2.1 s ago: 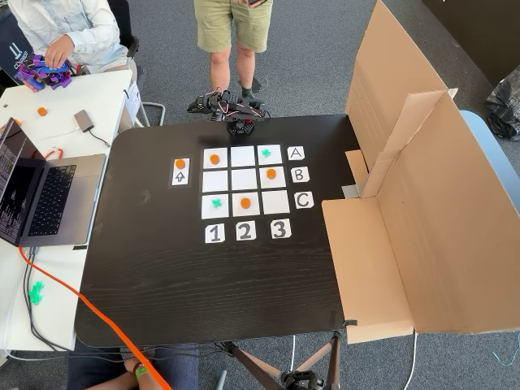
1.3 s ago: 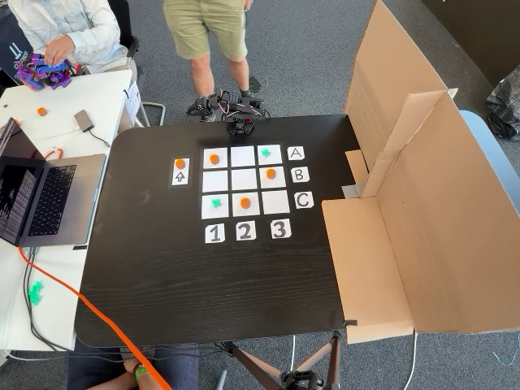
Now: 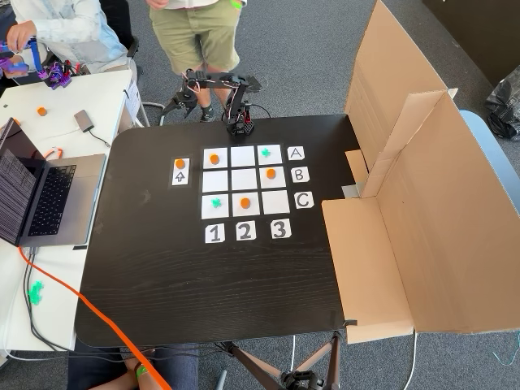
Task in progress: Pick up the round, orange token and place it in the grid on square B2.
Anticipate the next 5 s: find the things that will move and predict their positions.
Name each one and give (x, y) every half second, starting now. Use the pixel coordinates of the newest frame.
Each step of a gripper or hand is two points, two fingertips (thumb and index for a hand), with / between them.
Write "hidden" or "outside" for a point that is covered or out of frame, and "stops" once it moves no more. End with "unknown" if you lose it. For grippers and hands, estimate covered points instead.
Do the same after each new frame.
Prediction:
round orange token: (180, 163) (180, 163) (180, 163) (180, 163) (180, 163) (180, 163) (179, 163) (177, 161) (169, 152) (165, 144) (188, 150)
black robot gripper: (161, 115)/(184, 118) (157, 136)/(180, 133) (158, 155)/(180, 147) (162, 167)/(184, 158) (166, 171)/(185, 162) (168, 171)/(185, 163) (174, 167)/(184, 163) (172, 165)/(182, 161) (164, 155)/(174, 151) (160, 147)/(170, 144) (185, 153)/(193, 149)
operator's left-side hand: (18, 62)/(8, 73) (11, 71)/(4, 84) (11, 81)/(5, 96) (15, 89)/(10, 103) (15, 90)/(11, 106) (15, 90)/(12, 106) (15, 89)/(13, 105) (13, 87)/(10, 102) (8, 80)/(3, 94) (6, 74)/(2, 88) (13, 75)/(10, 89)
operator's right-side hand: (22, 44)/(11, 50) (14, 49)/(2, 56) (11, 57)/(1, 64) (11, 62)/(2, 71) (11, 63)/(2, 73) (11, 64)/(2, 74) (11, 64)/(2, 74) (11, 62)/(1, 71) (12, 55)/(1, 62) (14, 49)/(3, 56) (18, 45)/(10, 51)

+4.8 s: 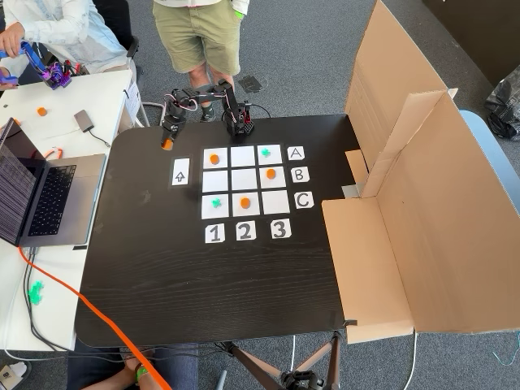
round orange token: (167, 144) (215, 159) (242, 169) (242, 174) stops
black robot gripper: (162, 146)/(172, 144) (214, 162)/(218, 157) (240, 175)/(245, 171) (240, 180)/(246, 175) (240, 181)/(245, 173) (239, 188)/(243, 171) (206, 157)/(210, 149) (184, 124)/(188, 124) (182, 105)/(185, 107) (186, 108)/(188, 110) (186, 108)/(188, 110)
operator's left-side hand: (7, 73)/(2, 88) (22, 78)/(21, 91) (32, 85)/(35, 97) (33, 87)/(37, 99) (33, 87)/(38, 100) (32, 86)/(37, 99) (23, 80)/(25, 94) (21, 75)/(23, 89) (25, 75)/(31, 86) outside outside
operator's right-side hand: (16, 47)/(6, 54) (21, 45)/(14, 50) (24, 57)/(17, 63) (26, 60)/(19, 67) (26, 62)/(19, 68) (24, 58)/(16, 64) (31, 51)/(24, 56) (41, 52)/(33, 56) (53, 52)/(44, 56) (65, 31)/(55, 35) (81, 48)/(76, 53)

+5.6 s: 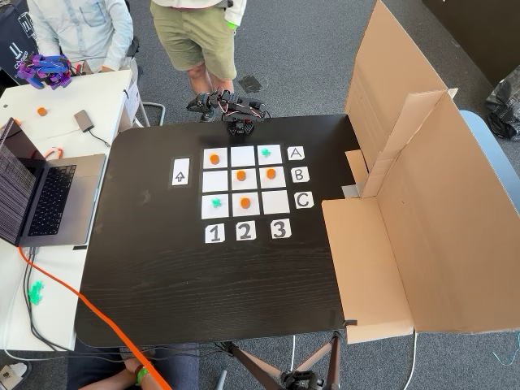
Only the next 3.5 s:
operator's left-side hand: outside (115, 2)/(123, 2) (105, 6)/(117, 2) (107, 8)/(119, 4) (119, 7)/(129, 7) (127, 4)/(134, 5) (127, 4)/(134, 6) (127, 7)/(135, 10)
operator's right-side hand: (101, 69)/(100, 74) (100, 69)/(99, 74) (100, 69)/(98, 74) (93, 59)/(90, 64) (81, 41)/(75, 46) (74, 31)/(67, 35) (79, 30)/(72, 34) (80, 28)/(74, 32)

